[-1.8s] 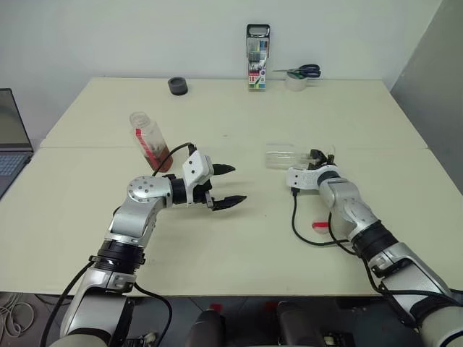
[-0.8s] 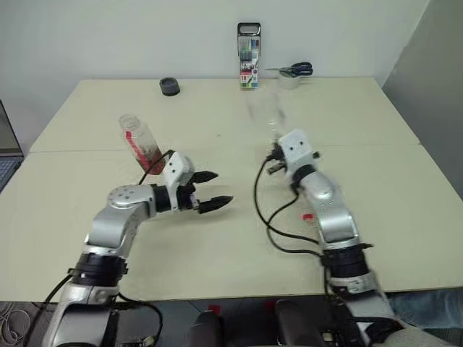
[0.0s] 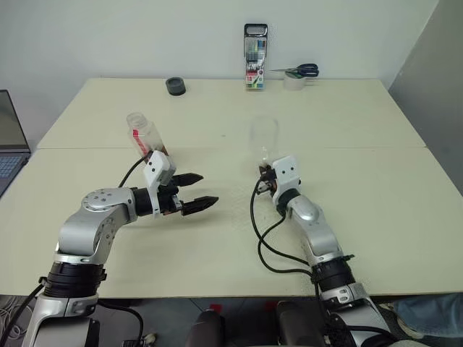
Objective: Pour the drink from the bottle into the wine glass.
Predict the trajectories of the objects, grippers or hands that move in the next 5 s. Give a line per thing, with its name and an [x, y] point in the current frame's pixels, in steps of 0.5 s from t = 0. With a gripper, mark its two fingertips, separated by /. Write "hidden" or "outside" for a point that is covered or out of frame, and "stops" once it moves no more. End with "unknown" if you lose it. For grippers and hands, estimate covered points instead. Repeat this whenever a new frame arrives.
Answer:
clear wine glass: [264, 147] [252, 134] [243, 143] [245, 143] [246, 143] [250, 144] [258, 145] stops
clear drink bottle with red stripe: [149, 143] [144, 145] [148, 143] [148, 143] [148, 143] [152, 142] [161, 140] [160, 140] [160, 140] [160, 140] [191, 116]
left gripper: [204, 177]/[219, 198] [192, 168]/[211, 189] [174, 144]/[196, 166] [175, 137]/[198, 160] [176, 130]/[201, 153] [158, 153]/[190, 168] [130, 181]/[169, 183] [130, 157]/[169, 161] [135, 140]/[170, 145] [140, 133]/[170, 138] [175, 109]/[203, 116]
right gripper: [260, 166]/[267, 163] [249, 153]/[255, 151] [241, 160]/[248, 158] [239, 166]/[253, 158] [238, 171]/[257, 157] [249, 193]/[267, 172] [256, 218]/[271, 186] [252, 211]/[268, 179] [250, 206]/[267, 174] [249, 200]/[267, 168] [264, 177]/[288, 149]

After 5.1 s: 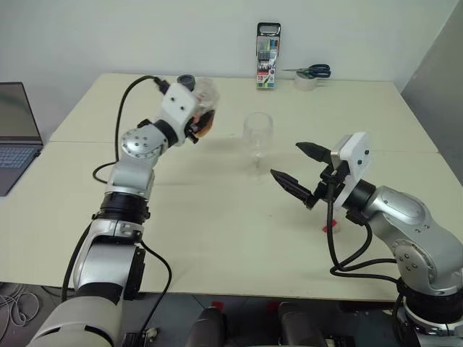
clear drink bottle with red stripe: [201, 108] [220, 93] [225, 93] [230, 88] [230, 83] [230, 81] stops
left gripper: [187, 101]/[215, 110] [218, 78]/[231, 102] [234, 77]/[232, 103] [240, 74]/[235, 100] [240, 71]/[234, 97] stops
right gripper: [270, 170]/[295, 144] [279, 150]/[307, 127] [278, 154]/[305, 131] [273, 159]/[300, 136] [269, 164]/[295, 141] [265, 164]/[292, 142] [264, 165]/[292, 144] [264, 166]/[292, 146] [263, 167]/[291, 147] [261, 169]/[290, 148] [261, 171]/[290, 150]

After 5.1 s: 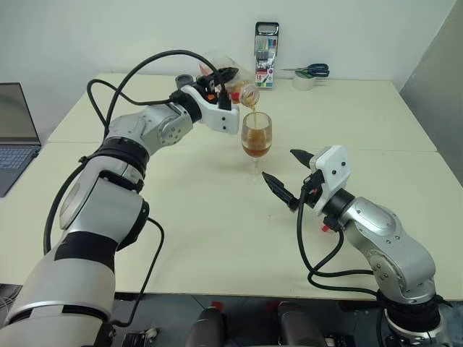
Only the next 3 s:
clear drink bottle with red stripe: [229, 79] [229, 77] [229, 81] [220, 93] [198, 113] [176, 133] [166, 141]
left gripper: [239, 69]/[232, 95] [239, 67]/[233, 93] [239, 69]/[233, 95] [225, 81]/[225, 104] [195, 105]/[207, 120] [165, 129]/[189, 137] [146, 144]/[184, 148]
right gripper: [261, 171]/[289, 150] [261, 171]/[289, 150] [261, 168]/[289, 147] [257, 169]/[285, 147] [247, 177]/[272, 152] [238, 185]/[258, 158] [234, 188]/[254, 160]

